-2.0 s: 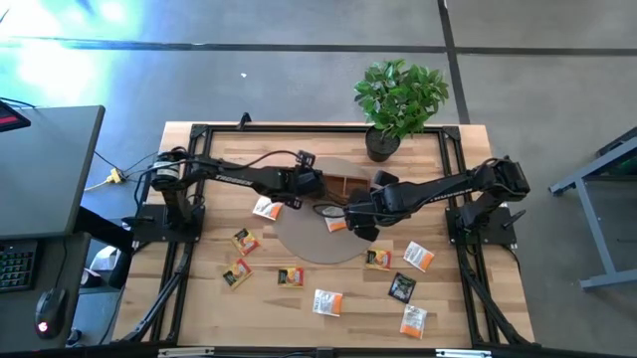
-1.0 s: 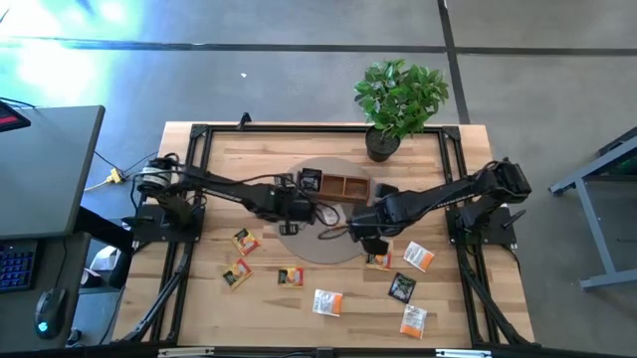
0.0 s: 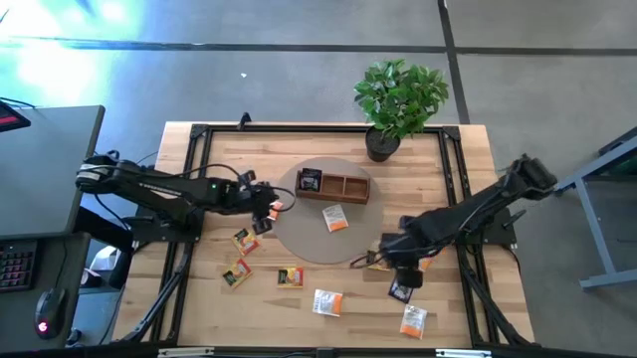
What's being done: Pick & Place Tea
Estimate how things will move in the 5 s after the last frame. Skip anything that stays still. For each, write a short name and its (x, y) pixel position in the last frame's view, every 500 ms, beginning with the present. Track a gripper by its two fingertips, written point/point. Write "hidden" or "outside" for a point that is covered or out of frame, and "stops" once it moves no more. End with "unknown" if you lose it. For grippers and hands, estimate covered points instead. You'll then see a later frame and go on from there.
black tea bag: (402, 287) (402, 287) (402, 288) (401, 288) (401, 289) (401, 290) (401, 290) (401, 291) (400, 290) (388, 275) (338, 230)
robot's left gripper: (271, 197)/(274, 205) (276, 197)/(279, 205) (281, 196)/(284, 204) (284, 195)/(287, 204) (284, 197)/(287, 206) (308, 216)/(309, 225) (315, 236)/(315, 245) (316, 234)/(316, 243) (315, 231)/(315, 241) (312, 227)/(313, 236) (282, 200)/(284, 209)
robot's right gripper: (402, 261)/(403, 256) (395, 265)/(396, 261) (403, 275)/(403, 270) (399, 281)/(400, 272) (396, 287)/(396, 278) (395, 286)/(395, 278) (396, 287)/(395, 279) (394, 284)/(393, 277) (394, 282)/(394, 281) (381, 272)/(381, 272) (335, 226)/(335, 225)

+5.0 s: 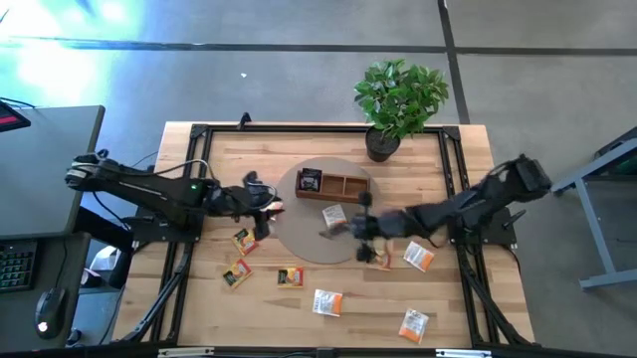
black tea bag: (338, 230) (318, 194) (311, 180) stops
robot's left gripper: (282, 200)/(284, 209) (268, 193)/(271, 202) (267, 193)/(270, 202) (267, 193)/(270, 202) (267, 193)/(270, 202) (267, 192)/(270, 202) (267, 197)/(269, 206) stops
robot's right gripper: (335, 226)/(335, 225) (307, 174)/(307, 174) (309, 173)/(309, 173) (312, 175)/(312, 175) (306, 181)/(305, 175) (309, 182)/(308, 173) (330, 223)/(329, 214) (340, 245)/(340, 236) (341, 251)/(341, 242) (364, 263)/(364, 254) (379, 259)/(379, 250)

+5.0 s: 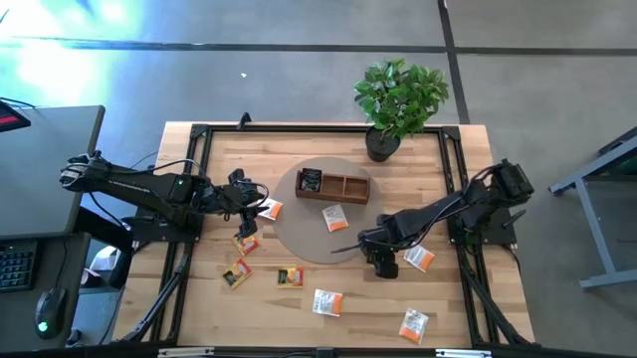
yellow and red tea bag: hidden hidden hidden (343, 180) (338, 171) (332, 173) (329, 177) stops
robot's right gripper: (379, 259)/(379, 250) (379, 257)/(379, 254) (354, 229)/(354, 229) (341, 174)/(342, 174) (343, 170)/(344, 170) (337, 172)/(337, 172) (332, 174)/(332, 174) (333, 179)/(337, 177) (330, 176)/(337, 171) (329, 183)/(334, 177) (327, 187)/(332, 181)

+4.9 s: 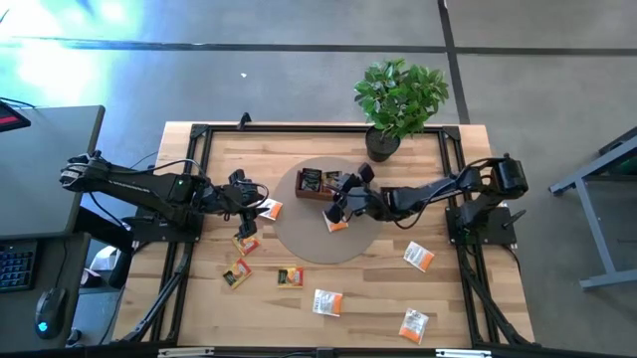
robot's left gripper: (267, 199)/(269, 208) (267, 199)/(269, 208) (267, 199)/(269, 208) (267, 199)/(269, 208) (267, 199)/(269, 208) (267, 199)/(269, 208) (267, 199)/(269, 208) (271, 196)/(273, 205) (258, 220)/(261, 228) (235, 228)/(241, 234) (238, 229)/(243, 235)
robot's right gripper: (327, 186)/(332, 180) (320, 194)/(324, 187) (315, 214)/(317, 206) (315, 219)/(317, 211) (316, 223)/(317, 215) (316, 231)/(317, 223) (317, 232)/(317, 224) (311, 249)/(311, 240) (327, 240)/(327, 232) stops

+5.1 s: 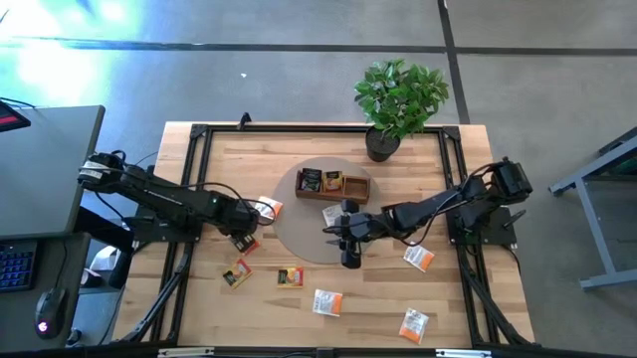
yellow and red tea bag: (245, 242) (245, 242) (266, 228) (321, 192) hidden hidden hidden (332, 183) stops
robot's left gripper: (238, 229)/(243, 235) (238, 235)/(240, 238) (270, 216)/(270, 216) (318, 181)/(318, 181) (333, 169)/(333, 169) (326, 170)/(326, 171) (328, 176)/(327, 186) (304, 193)/(305, 205) (274, 196)/(278, 207) (270, 211)/(273, 222) (269, 208)/(272, 219)
robot's right gripper: (327, 243)/(327, 234) (325, 243)/(326, 234) (339, 242)/(339, 233) (387, 225)/(390, 217) (399, 222)/(402, 215) (397, 222)/(401, 214) (389, 220)/(392, 213) (377, 220)/(379, 212) (359, 227)/(362, 219) (305, 259)/(303, 248) (282, 278)/(278, 266)

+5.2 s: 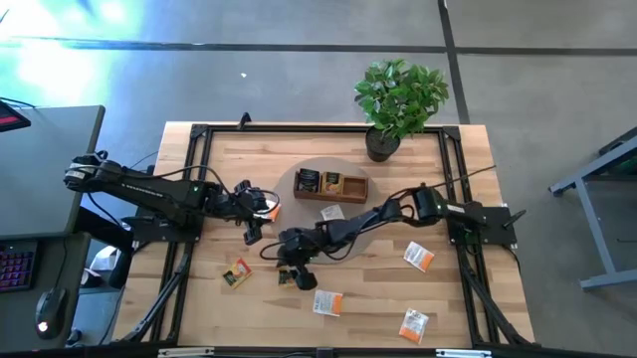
yellow and red tea bag: (291, 277) (291, 278) (291, 278) (294, 275) (297, 260) (299, 245) (304, 229) (314, 208) (323, 188) (327, 181) (329, 181)
robot's right gripper: (282, 281)/(278, 269) (289, 274)/(286, 267) (287, 268)/(287, 268) (292, 268)/(289, 260) (293, 269)/(290, 260) (290, 260)/(290, 259) (318, 192)/(318, 192) (332, 172)/(332, 172) (331, 181)/(331, 181) (335, 179)/(335, 179) (332, 182)/(334, 176)

